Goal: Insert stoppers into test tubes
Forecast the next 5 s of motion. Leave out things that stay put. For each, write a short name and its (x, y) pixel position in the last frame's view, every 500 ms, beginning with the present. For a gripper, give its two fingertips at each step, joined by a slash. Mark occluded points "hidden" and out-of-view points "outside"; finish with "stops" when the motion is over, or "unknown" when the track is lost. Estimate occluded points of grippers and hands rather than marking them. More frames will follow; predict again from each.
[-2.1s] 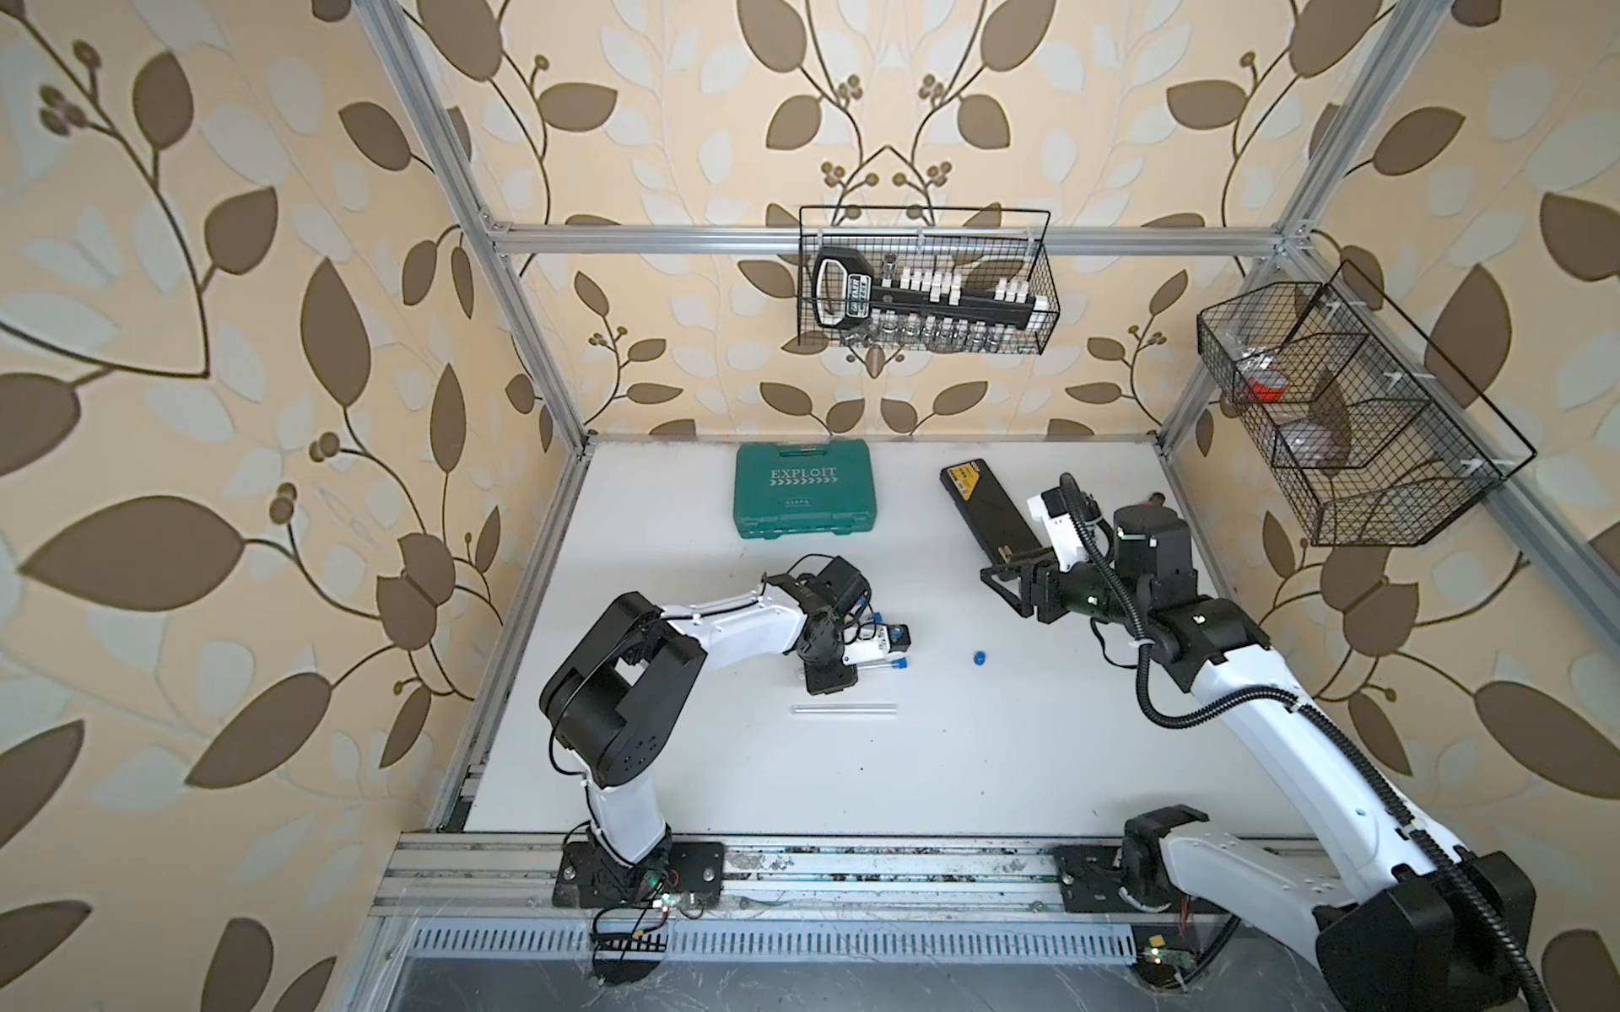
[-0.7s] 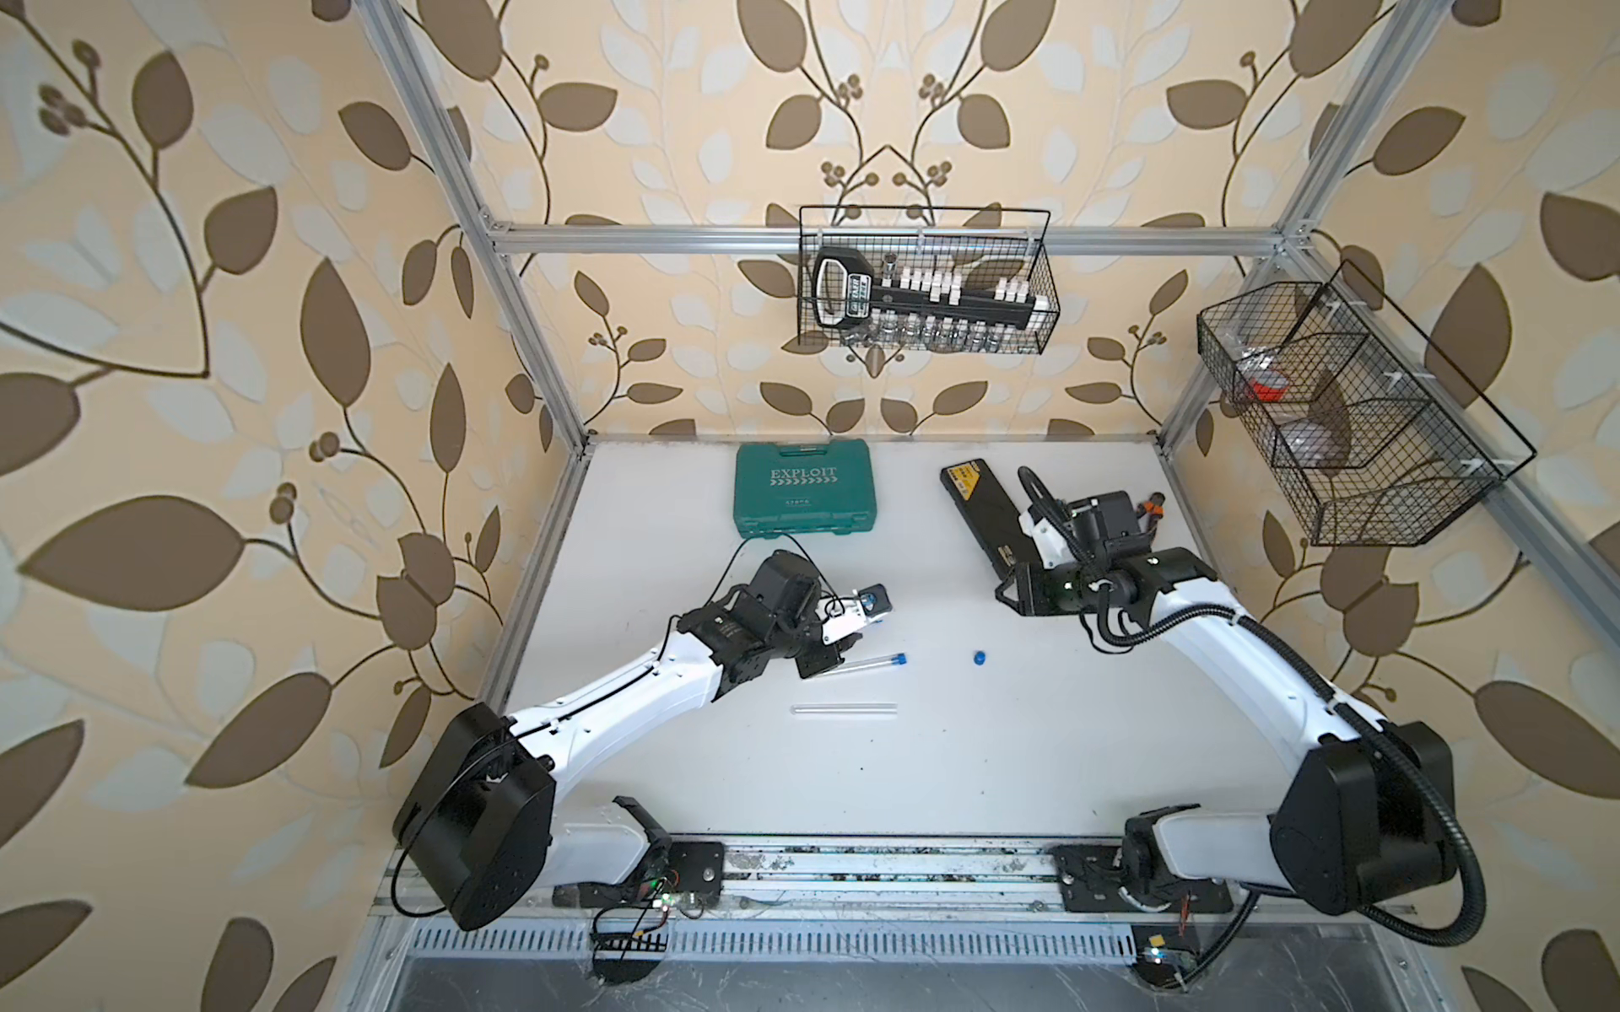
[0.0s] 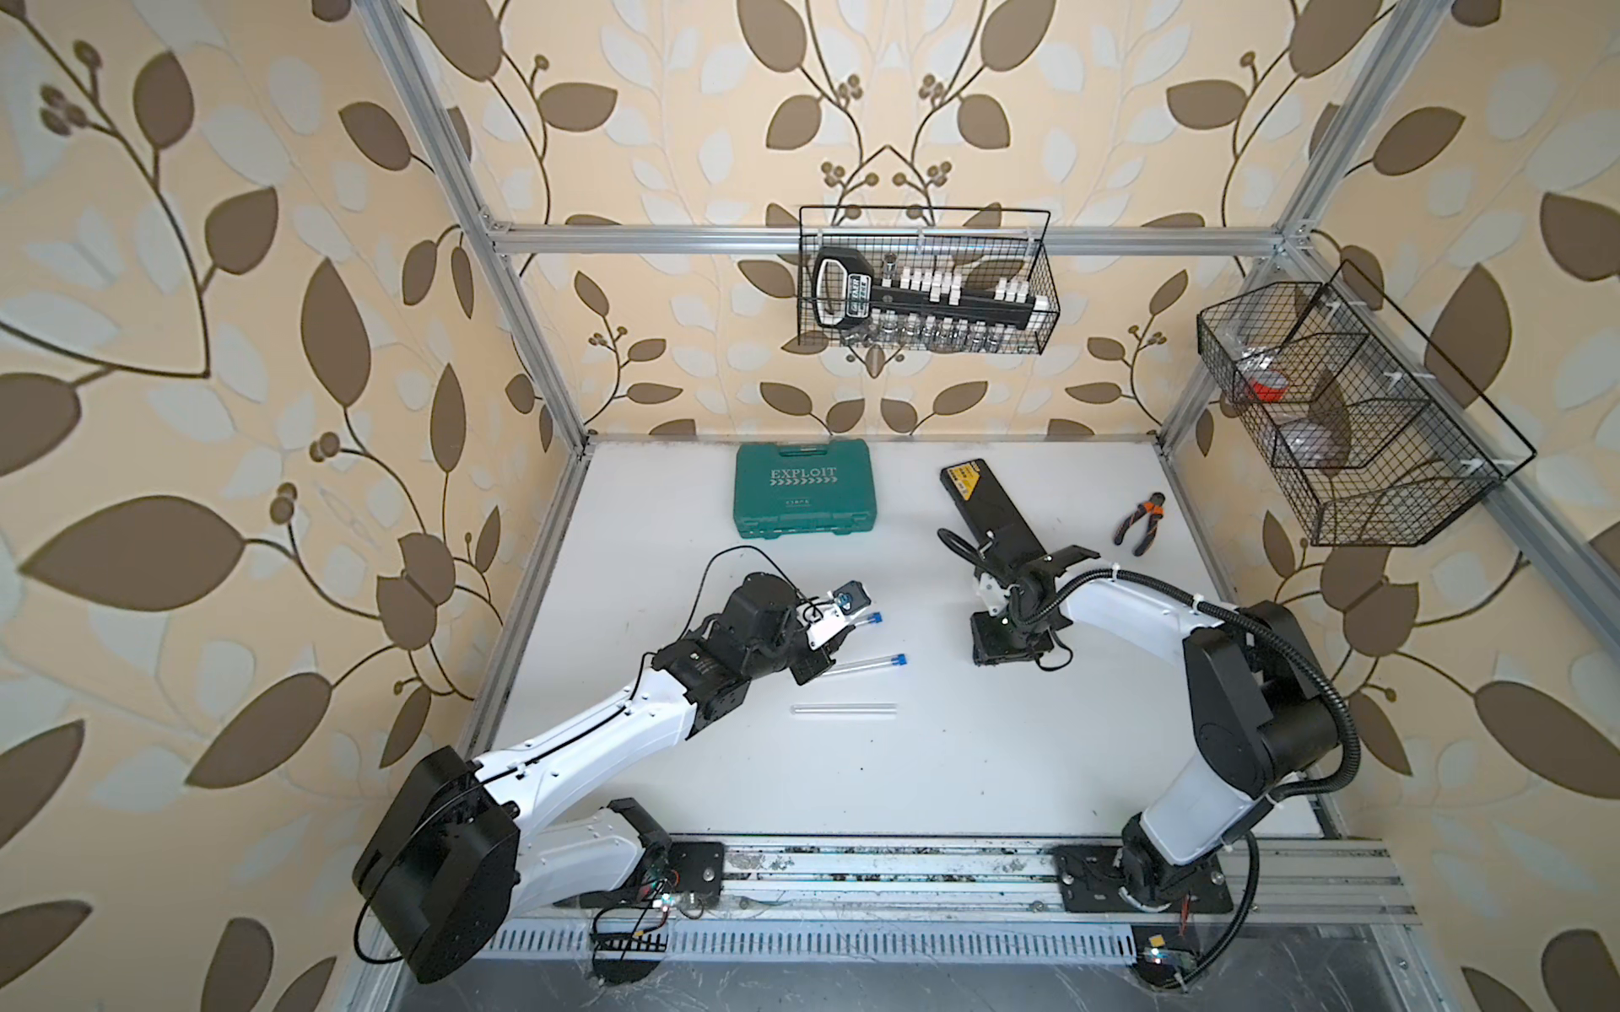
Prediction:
clear test tube: (845, 708) (845, 708) (845, 708) (845, 707) (845, 705) (847, 697) (855, 675) stops
robot's left gripper: (842, 612)/(850, 627) (847, 656)/(851, 674) (851, 697)/(850, 719) (843, 700)/(842, 723) (842, 701)/(842, 713) (845, 698)/(845, 706) (873, 667)/(875, 675) stops
robot's right gripper: (977, 660)/(1001, 657) (973, 644)/(1000, 641) (1000, 618)/(1028, 617) (1000, 620)/(1029, 619) (1004, 618)/(1032, 618) (998, 616)/(1028, 618) (933, 642)/(952, 646) (915, 660)/(926, 663) (912, 659)/(915, 660) stops

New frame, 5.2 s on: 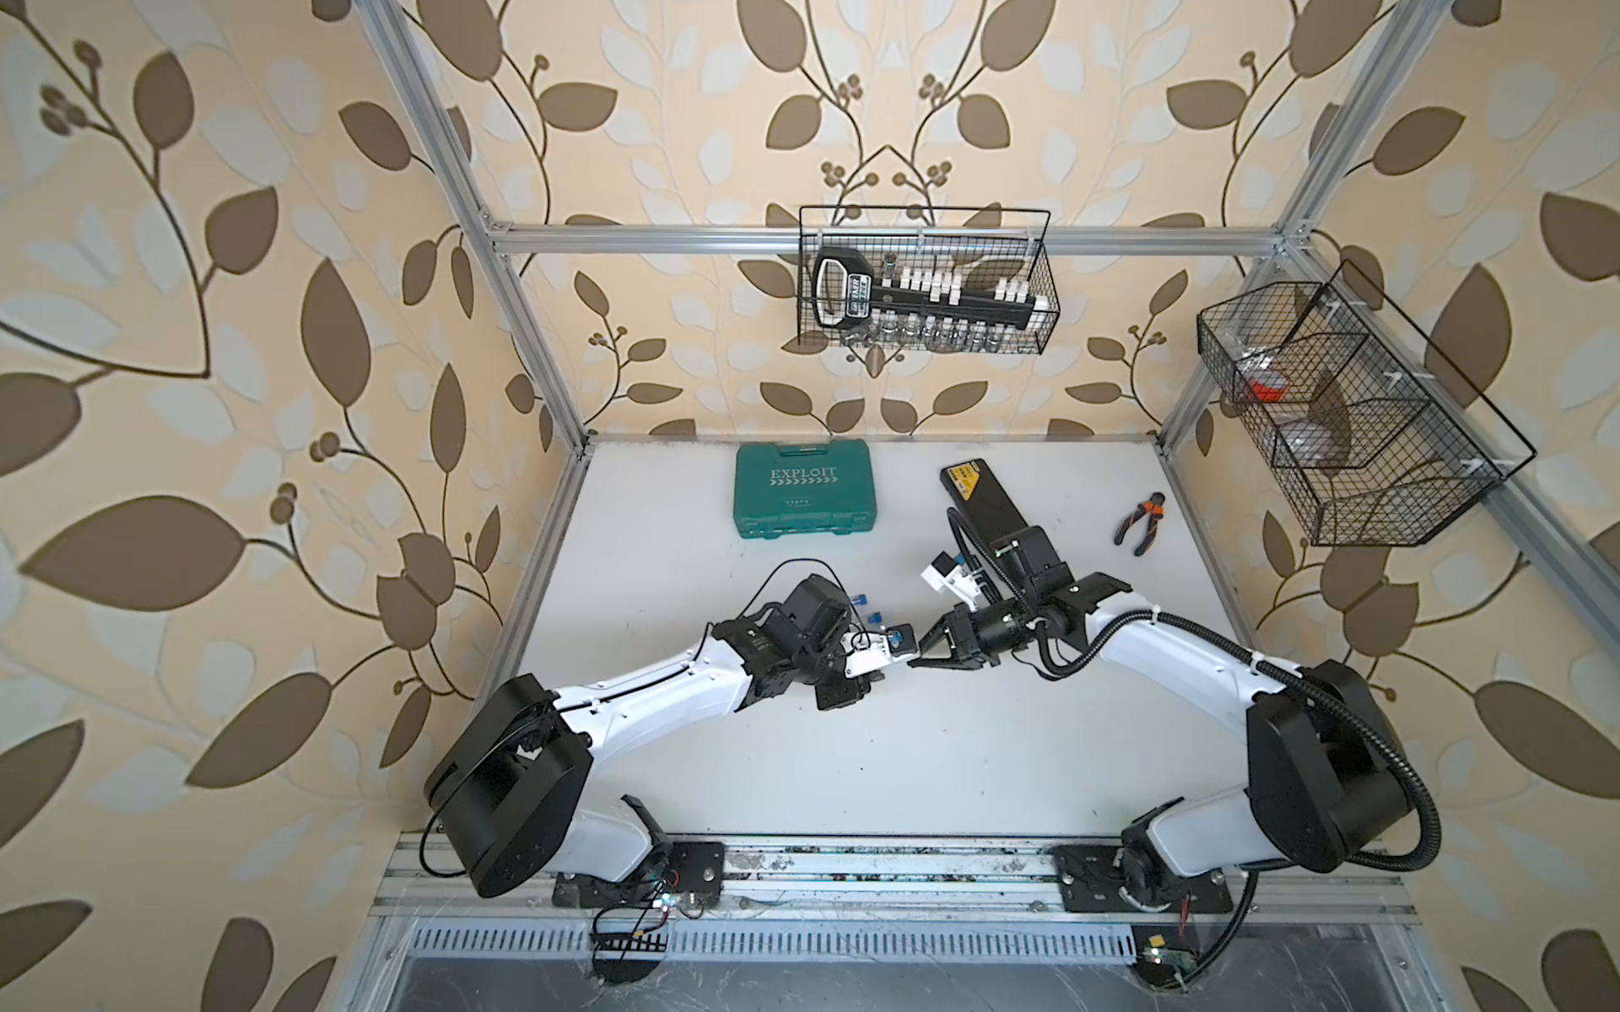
clear test tube: (858, 670) (848, 658) (820, 635) stops
robot's left gripper: (876, 665)/(878, 674) (863, 646)/(867, 654) (833, 617)/(838, 624) (829, 614)/(834, 621) (825, 616)/(831, 622) (818, 617)/(824, 623) stops
robot's right gripper: (908, 660)/(911, 661) (965, 606)/(986, 609) (971, 649)/(1000, 645) (974, 661)/(993, 655) (990, 655)/(997, 652) (983, 649)/(995, 640) (955, 659)/(969, 651) (960, 660)/(972, 654) (965, 660)/(977, 655) (991, 651)/(999, 647) (952, 663)/(970, 651)

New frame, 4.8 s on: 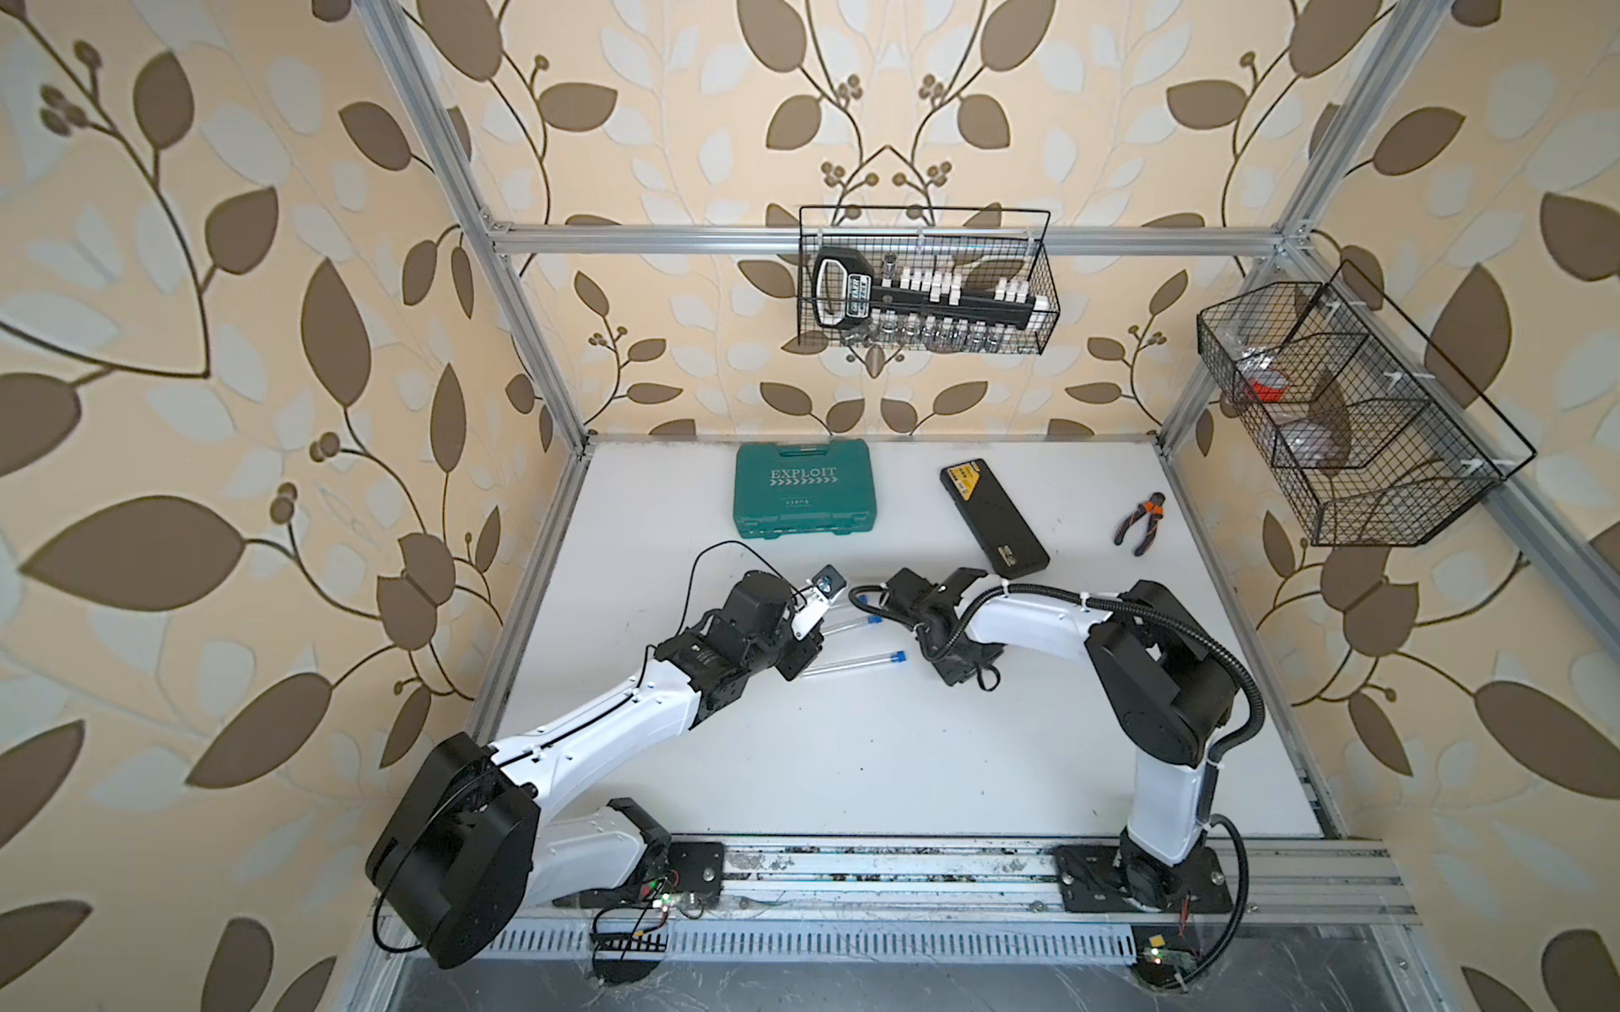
small blue stopper: hidden (952, 686) (921, 678) (911, 668) hidden hidden hidden (924, 681) hidden hidden hidden
robot's right gripper: (970, 662)/(988, 649) (966, 648)/(990, 641) (933, 678)/(962, 675) (922, 674)/(948, 677) (897, 656)/(924, 661) (898, 659)/(926, 662) (916, 666)/(942, 666) (913, 661)/(936, 652) (917, 695)/(935, 681) (917, 683)/(929, 674) (930, 672)/(937, 669)

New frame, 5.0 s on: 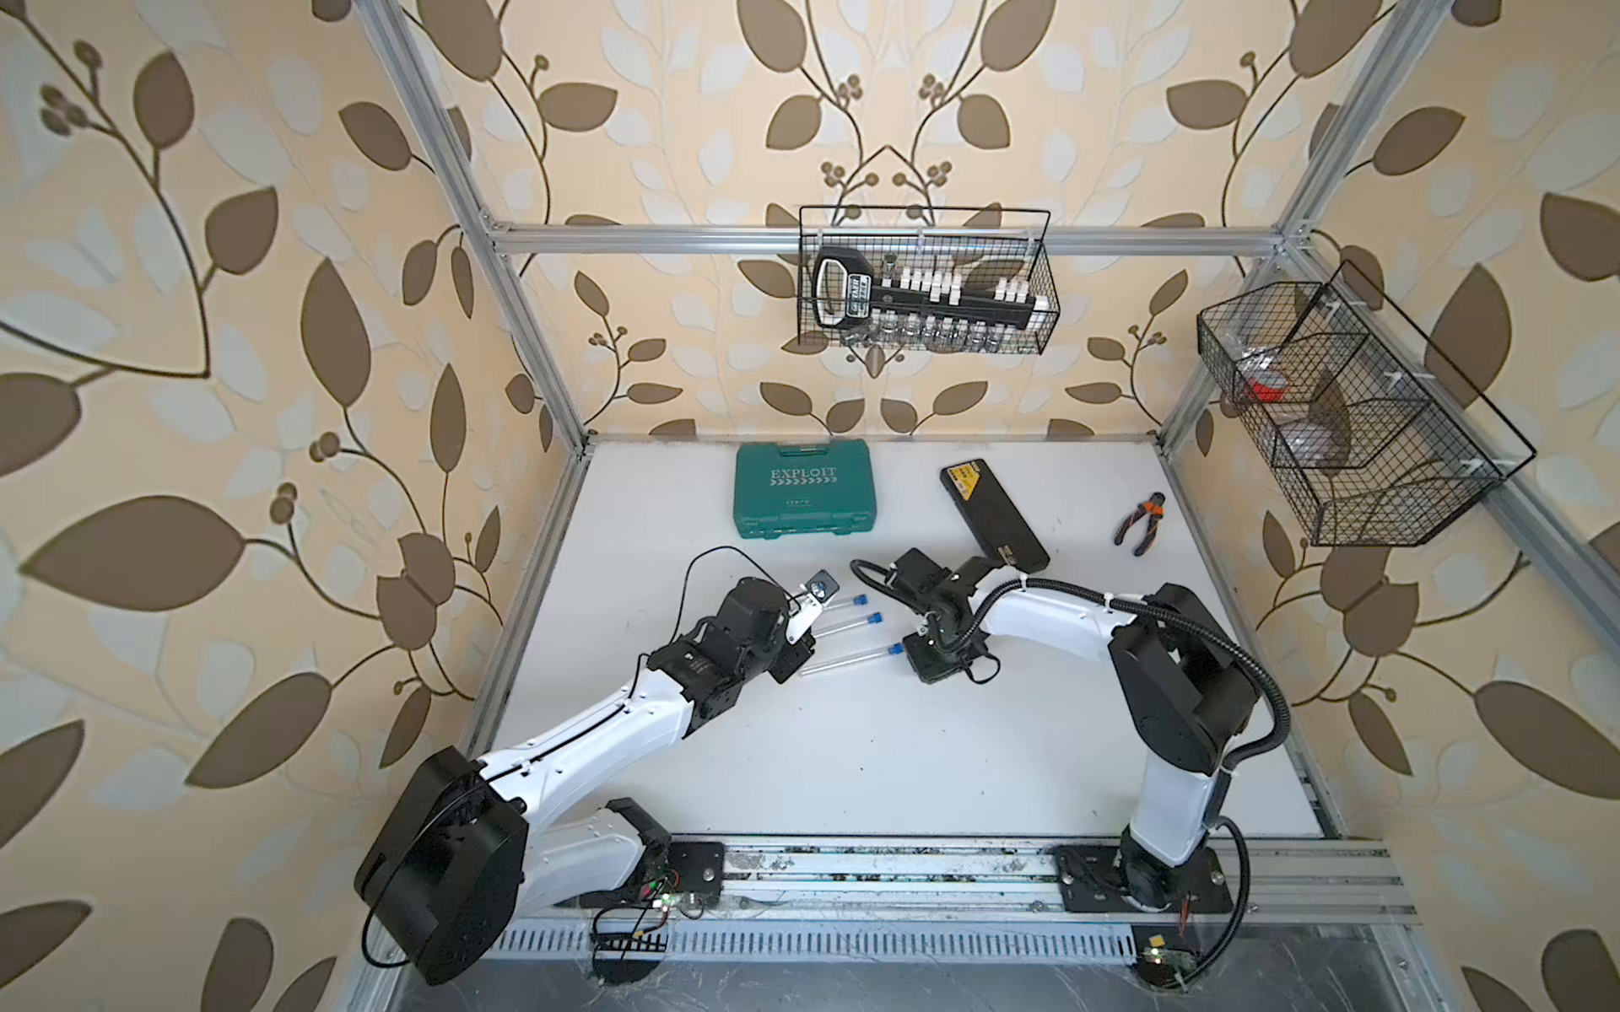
robot's right gripper: (933, 671)/(942, 667) (946, 672)/(962, 677) (959, 608)/(980, 610) (980, 648)/(981, 609) (970, 683)/(950, 655) (956, 680)/(940, 661) (958, 672)/(946, 658) (959, 673)/(949, 661) (958, 673)/(951, 663) stops

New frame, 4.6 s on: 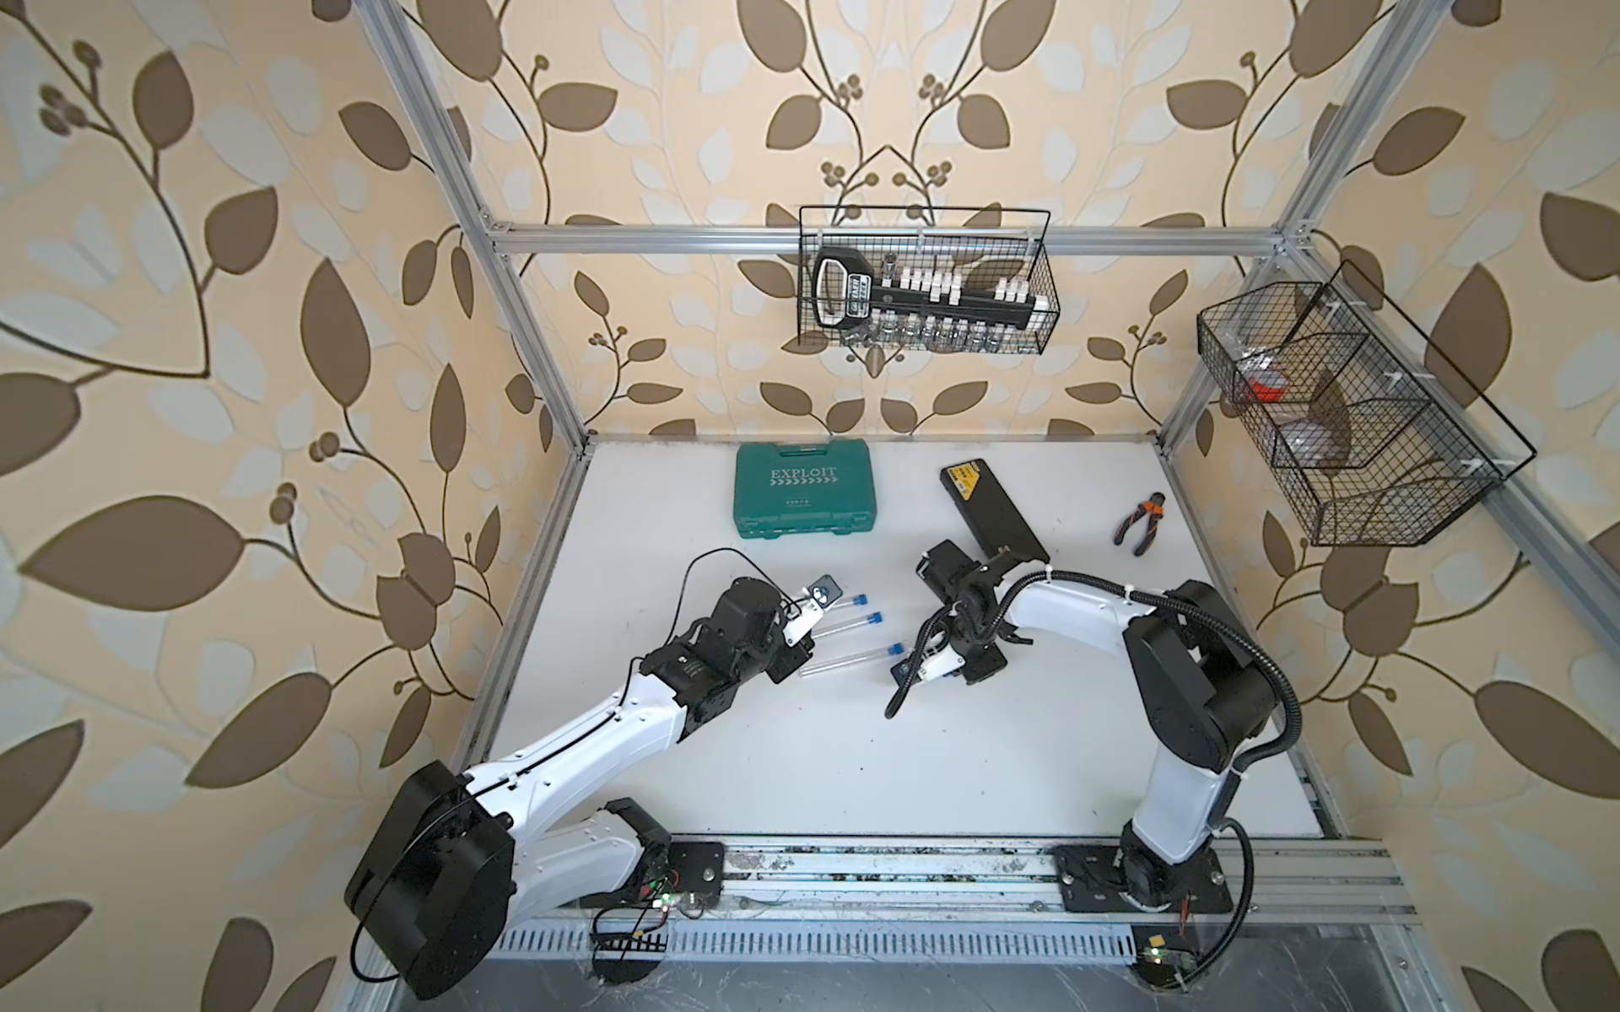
clear test tube: (807, 643) (807, 643) (824, 660) (853, 670) (862, 662) stops
robot's left gripper: (802, 612)/(808, 619) (801, 611)/(806, 619) (818, 651)/(821, 659) (846, 657)/(846, 666) (866, 637)/(866, 645) stops

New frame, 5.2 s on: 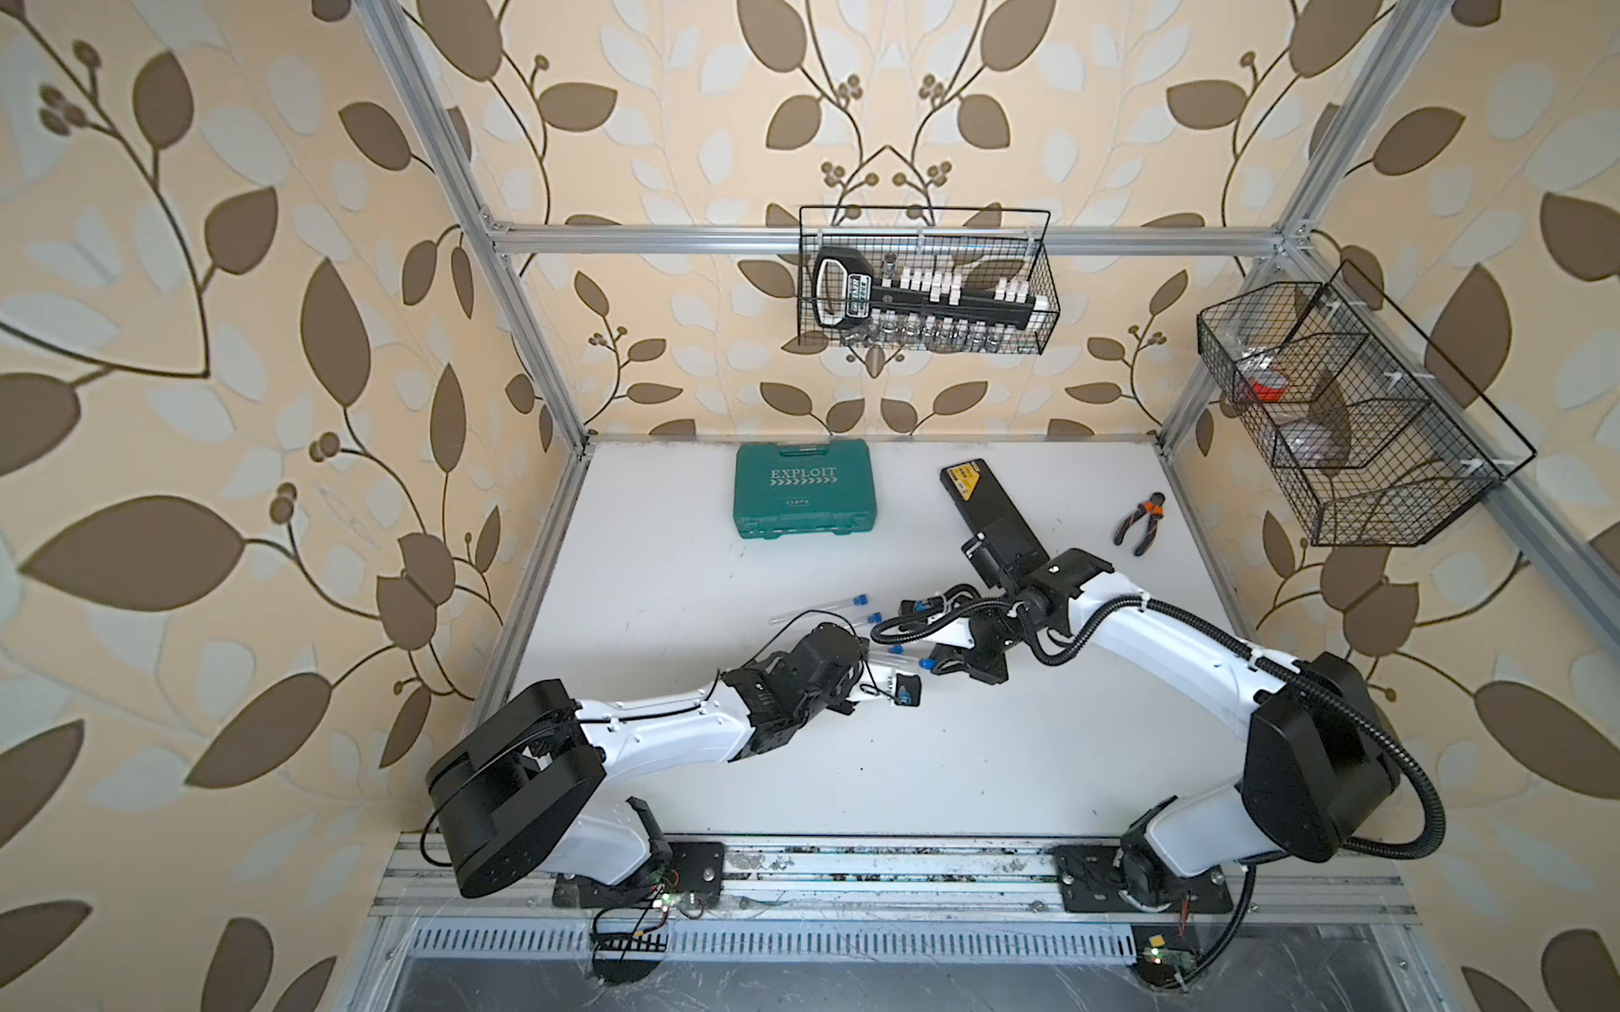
clear test tube: (868, 663) (868, 663) (871, 663) (869, 657) (867, 651) (869, 657) (879, 680) (884, 703) (873, 697) stops
small blue stopper: (926, 663) (926, 663) (924, 665) (921, 661) (918, 656) (920, 664) (931, 693) (937, 721) (926, 702) (918, 685) (918, 680)
robot's left gripper: (863, 643)/(863, 651) (867, 644)/(866, 653) (868, 644)/(868, 653) (868, 630)/(868, 638) (865, 628)/(864, 635) (860, 631)/(859, 639) (863, 653)/(861, 662) (897, 693)/(895, 702) (868, 696)/(868, 706) (858, 706)/(860, 715) (862, 694)/(864, 702)
robot's right gripper: (934, 670)/(933, 666) (933, 670)/(933, 666) (932, 670)/(932, 667) (930, 657)/(930, 655) (921, 659)/(922, 657) (914, 663)/(915, 662) (912, 684)/(913, 682) (873, 618)/(882, 593) (961, 584)/(988, 564) (1003, 561)/(1033, 554) (1002, 570)/(1033, 563)

